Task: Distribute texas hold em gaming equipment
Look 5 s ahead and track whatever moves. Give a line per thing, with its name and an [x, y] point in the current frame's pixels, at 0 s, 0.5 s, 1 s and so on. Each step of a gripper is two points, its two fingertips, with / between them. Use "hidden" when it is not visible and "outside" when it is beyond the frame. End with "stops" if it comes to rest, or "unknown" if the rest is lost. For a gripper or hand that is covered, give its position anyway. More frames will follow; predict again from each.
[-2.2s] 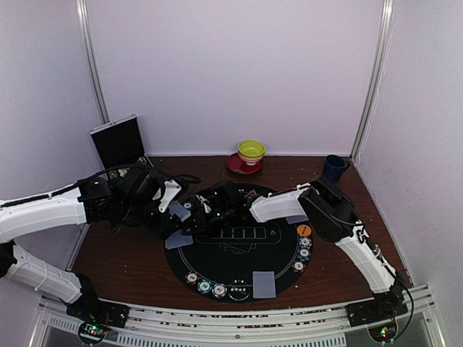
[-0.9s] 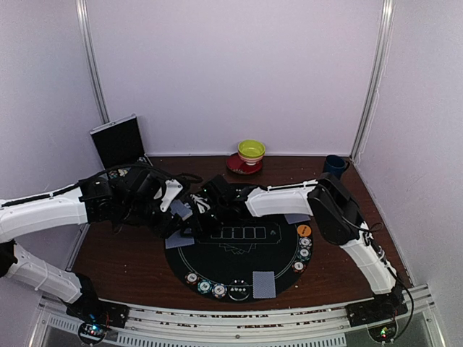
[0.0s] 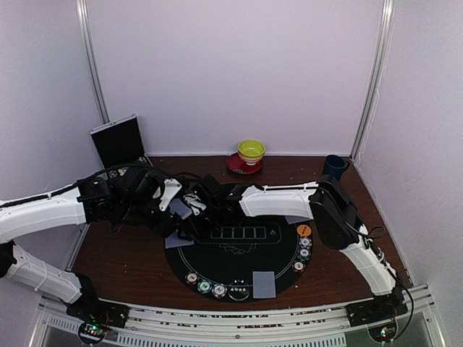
deck of blue-backed cards: [179, 209] [180, 209] [191, 207] [213, 204] [227, 205] stops
blue-backed playing card: [179, 208] [180, 208] [191, 207] [213, 203] [227, 204] [227, 205] [228, 206] [230, 206] [232, 206] [241, 204] [263, 200]
robot's left gripper: [168, 211]/[182, 224] [169, 210]/[182, 223] [178, 210]/[191, 223] [205, 204]/[216, 220] [219, 205]/[228, 221] [220, 205]/[229, 221] [220, 206]/[229, 223] stops
robot's right gripper: [180, 236]/[196, 229] [183, 237]/[200, 229] [216, 196]/[235, 189] [229, 189]/[238, 191] [228, 190]/[232, 196] [219, 203]/[222, 208] [220, 208]/[223, 211] [225, 206]/[227, 208] [232, 200]/[234, 202] [236, 197]/[236, 197] [260, 186]/[260, 186]

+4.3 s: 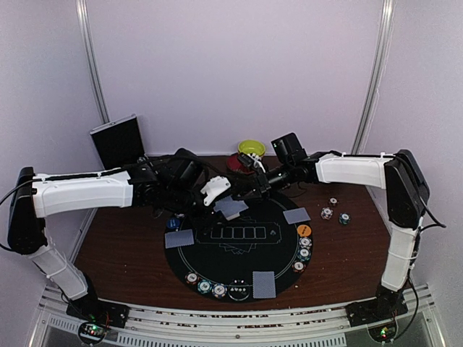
blue-backed playing card: [233, 205] [256, 201] [276, 199] [283, 204] [291, 208] [294, 211] [295, 212] stops
robot's right gripper: [234, 198]/[234, 198] [249, 188]/[249, 188] [285, 193]/[285, 193] [301, 199]/[301, 199] [298, 200]/[298, 200] [299, 202]/[299, 202] [301, 203]/[304, 204] [302, 186]/[310, 187] [260, 181]/[265, 183] [236, 192]/[240, 195] [228, 208]/[232, 211]

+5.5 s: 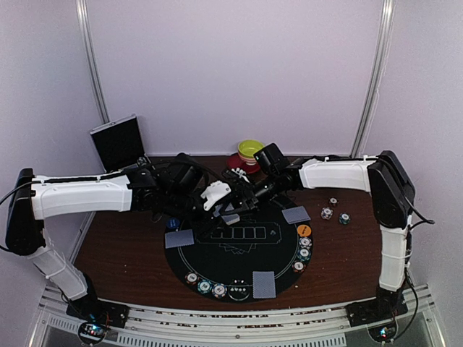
deck of blue-backed cards: [226, 213] [226, 215] [225, 214] [225, 214] [226, 212] [226, 211] [223, 211] [219, 210] [216, 210] stops
blue-backed playing card: [226, 212] [229, 213] [230, 212] [230, 211] [235, 206] [253, 198] [265, 215] [268, 252] [270, 281] [268, 283] [267, 282]
blue-backed four of clubs card: hidden hidden hidden hidden [226, 210] [226, 210] [223, 210] [219, 209] [216, 209] stops
robot's left gripper: [219, 213]/[227, 229] [217, 214]/[226, 230] [217, 213]/[226, 230] [217, 213]/[226, 230] [218, 212]/[227, 229] [219, 211]/[228, 227] [214, 206]/[224, 223] [209, 209]/[219, 226] stops
robot's right gripper: [221, 214]/[225, 217] [225, 213]/[227, 214] [233, 208]/[235, 209] [235, 210]/[236, 211] [237, 208]/[237, 208] [261, 192]/[261, 192] [279, 218]/[279, 218] [274, 257]/[274, 257] [273, 275]/[273, 275] [270, 276]/[270, 276] [268, 275]/[267, 274]

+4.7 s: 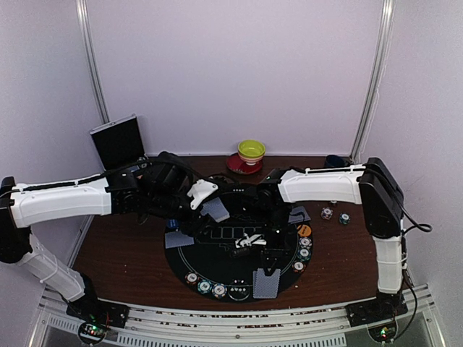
robot's right gripper: [269, 276]/[269, 275] [268, 275]/[267, 273] [267, 273]/[266, 270] [264, 268]/[263, 264] [257, 239]/[262, 220] [261, 197]/[279, 182] [230, 188]/[240, 184] [214, 207]/[221, 205] [210, 213]/[215, 213] [218, 208]/[220, 209] [213, 213]/[218, 215]

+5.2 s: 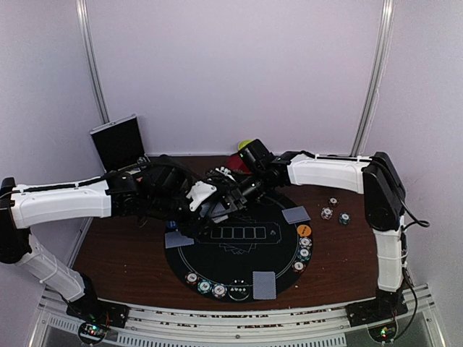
deck of blue-backed cards: [213, 212] [213, 213] [212, 215] [212, 214] [212, 214] [212, 214] [206, 215] [182, 210] [161, 205] [155, 201] [152, 200]
blue-backed four of clubs card: [213, 210] [213, 211] [216, 212] [219, 210] [221, 208] [221, 208] [235, 183] [235, 184] [224, 205] hidden hidden
blue-backed playing card: hidden hidden hidden hidden hidden hidden [204, 214] [182, 210] [161, 204] [155, 201] [152, 199]
robot's left gripper: [206, 210]/[216, 227] [206, 212]/[215, 229] [205, 213]/[214, 231] [205, 213]/[215, 230] [205, 213]/[215, 230] [205, 213]/[215, 230] [199, 211]/[210, 228] [169, 212]/[183, 226] [147, 209]/[162, 219] [139, 206]/[155, 215] [139, 206]/[155, 214]
robot's right gripper: [208, 216]/[213, 218] [205, 218]/[208, 220] [212, 214]/[214, 216] [221, 208]/[223, 209] [227, 206]/[228, 207] [227, 207]/[227, 208] [239, 187]/[239, 187] [241, 176]/[241, 176] [221, 201]/[221, 201] [214, 210]/[214, 210] [206, 226]/[206, 226]

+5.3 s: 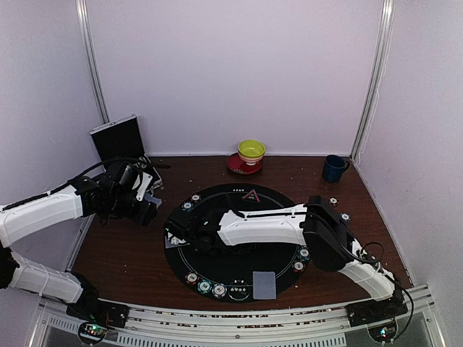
deck of blue-backed cards: [151, 200] [151, 200] [151, 200] [153, 200] [169, 205] [202, 215] [206, 216] [210, 218] [207, 218] stops
blue-backed playing card: [151, 199] [151, 199] [151, 199] [153, 199] [169, 204] [202, 214] [206, 215] [210, 215] [214, 215] [219, 214] [224, 213]
robot's left gripper: [139, 205]/[155, 213] [139, 205]/[155, 213] [139, 205]/[155, 213] [140, 205]/[156, 213] [162, 208]/[176, 219] [196, 216]/[207, 233] [202, 215]/[212, 232] [203, 215]/[213, 232] [200, 217]/[210, 234] [197, 216]/[207, 234] [196, 215]/[206, 233]
robot's right gripper: [202, 229]/[202, 228] [207, 232]/[207, 230] [204, 235]/[205, 223] [202, 236]/[205, 210] [222, 201]/[237, 181] [215, 205]/[225, 201] [205, 214]/[212, 215] [198, 221]/[204, 224] [206, 217]/[209, 220] [212, 216]/[215, 218] [220, 215]/[220, 215]

